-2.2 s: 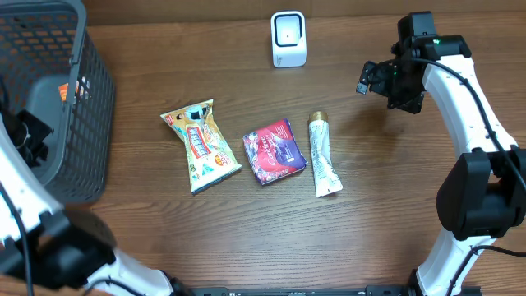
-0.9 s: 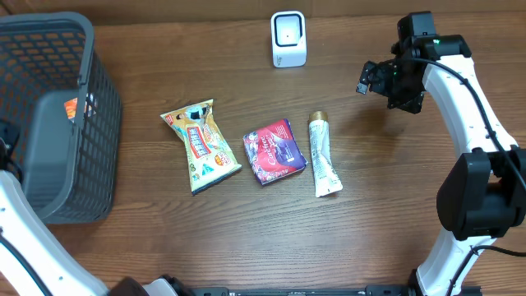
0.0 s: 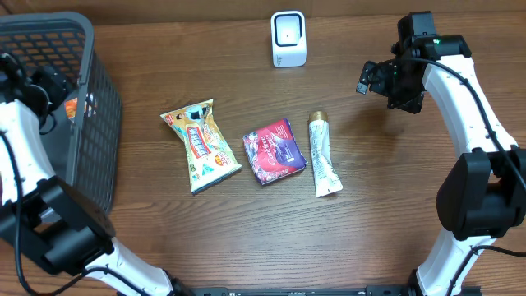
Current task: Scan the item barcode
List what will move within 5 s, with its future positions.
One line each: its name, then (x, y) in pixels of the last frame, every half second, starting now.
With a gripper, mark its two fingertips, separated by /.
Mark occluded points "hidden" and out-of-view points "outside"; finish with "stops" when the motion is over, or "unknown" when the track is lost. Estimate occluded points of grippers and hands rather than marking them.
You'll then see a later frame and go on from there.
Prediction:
small orange packet: (80, 107) (80, 107) (80, 107) hidden hidden hidden (136, 88) (230, 126) (249, 155) (240, 192) (229, 233)
robot's left gripper: (46, 109)/(68, 84) (58, 120)/(84, 101) (59, 110)/(86, 93) (70, 121)/(100, 103) (81, 110)/(82, 110) (37, 97)/(38, 96) (100, 86)/(102, 85) (233, 131)/(234, 131) (246, 159)/(255, 160) (231, 139)/(257, 140) (103, 104)/(155, 84)

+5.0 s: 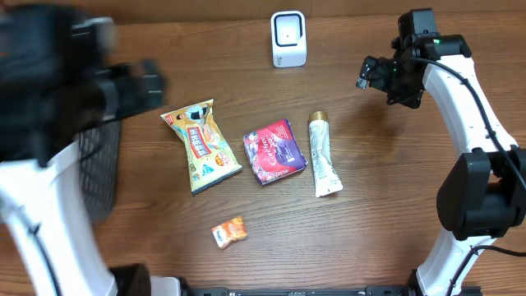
white tube with gold cap: (323, 155) (323, 155) (323, 155) (322, 155) (337, 157) (338, 157) (339, 157) (356, 150) (358, 152) (358, 158) (379, 160)
robot's left gripper: (103, 104)/(155, 84) (55, 121)/(106, 89) (47, 124)/(97, 90) stops
robot's right gripper: (357, 83)/(393, 97) (322, 103)/(354, 114) (312, 122)/(345, 128) (307, 141)/(326, 144) (337, 141)/(346, 142) (325, 148)/(358, 153) (336, 174)/(345, 175) (356, 160)/(361, 160) (332, 159)/(356, 158) (330, 149)/(344, 150) (367, 159)/(379, 161)

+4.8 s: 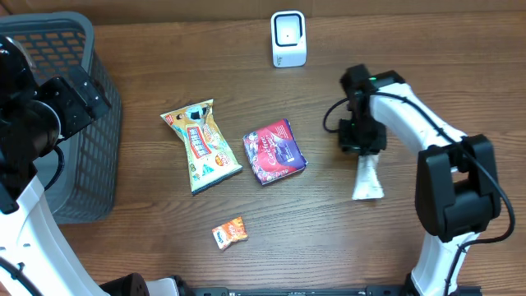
white tube with gold cap: (367, 159) (397, 163) (379, 156) (361, 150) (352, 152) (350, 165) (350, 165) (349, 165) (354, 172) (360, 178) (354, 173)
robot's right gripper: (351, 155)/(364, 156) (369, 136)/(400, 142) (375, 146)/(407, 157) (367, 156)/(370, 158) (346, 147)/(349, 149) (363, 149)/(379, 158) (351, 153)/(377, 160) (346, 147)/(368, 154) (350, 159)/(374, 164) (350, 163)/(378, 165) (360, 169)/(372, 170)

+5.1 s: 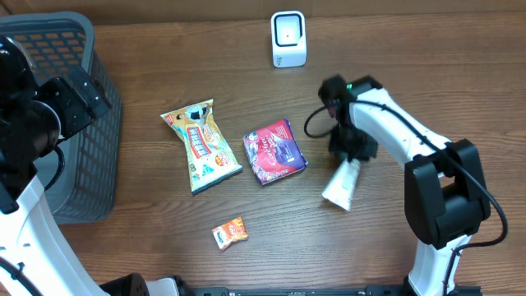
white tube with gold cap: (349, 170) (323, 150) (338, 164) (348, 173) (350, 175) (338, 168) (328, 156) (354, 162) (368, 168) (367, 160) (339, 74)
robot's right gripper: (349, 158)/(360, 159) (319, 145)/(328, 148) (355, 153)/(383, 165) (339, 148)/(377, 152) (349, 173)/(373, 176) (342, 151)/(342, 151) (333, 144)/(333, 144) (383, 161)/(396, 166) (357, 154)/(385, 159) (369, 167)/(372, 168) (336, 44)/(338, 45)

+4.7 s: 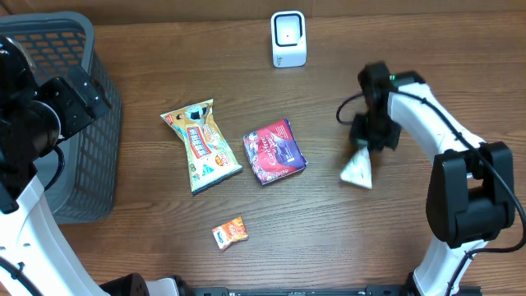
white tube with gold cap: (362, 151) (324, 23) (279, 41) (302, 12) (516, 82) (524, 137) (524, 133) stops
pink and purple Carefree pack: (275, 151) (275, 151) (275, 151) (275, 151) (275, 151) (275, 151) (275, 151) (277, 136) (280, 116) (284, 66) (292, 26)
robot's right gripper: (363, 146)/(366, 146) (325, 14)/(327, 15) (277, 42)/(278, 44) outside/(319, 1) outside outside (395, 79)/(416, 96) (284, 146)/(307, 144) (288, 150)/(292, 151) (292, 63)/(293, 63) (305, 23)/(305, 23)

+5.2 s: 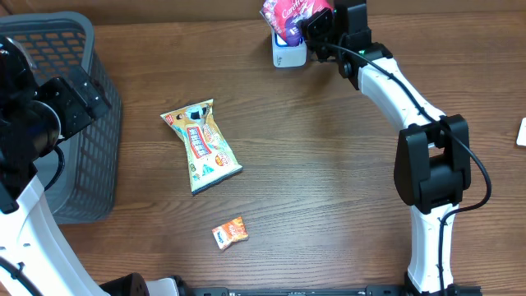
pink and purple Carefree pack: (295, 12) (414, 62) (524, 105) stops
robot's right gripper: (300, 27)/(300, 27) (422, 43)/(422, 43) outside outside (387, 60)/(405, 74) (217, 138)/(242, 132) (212, 148)/(242, 148) (217, 152)/(249, 153) (218, 146)/(249, 143) stops

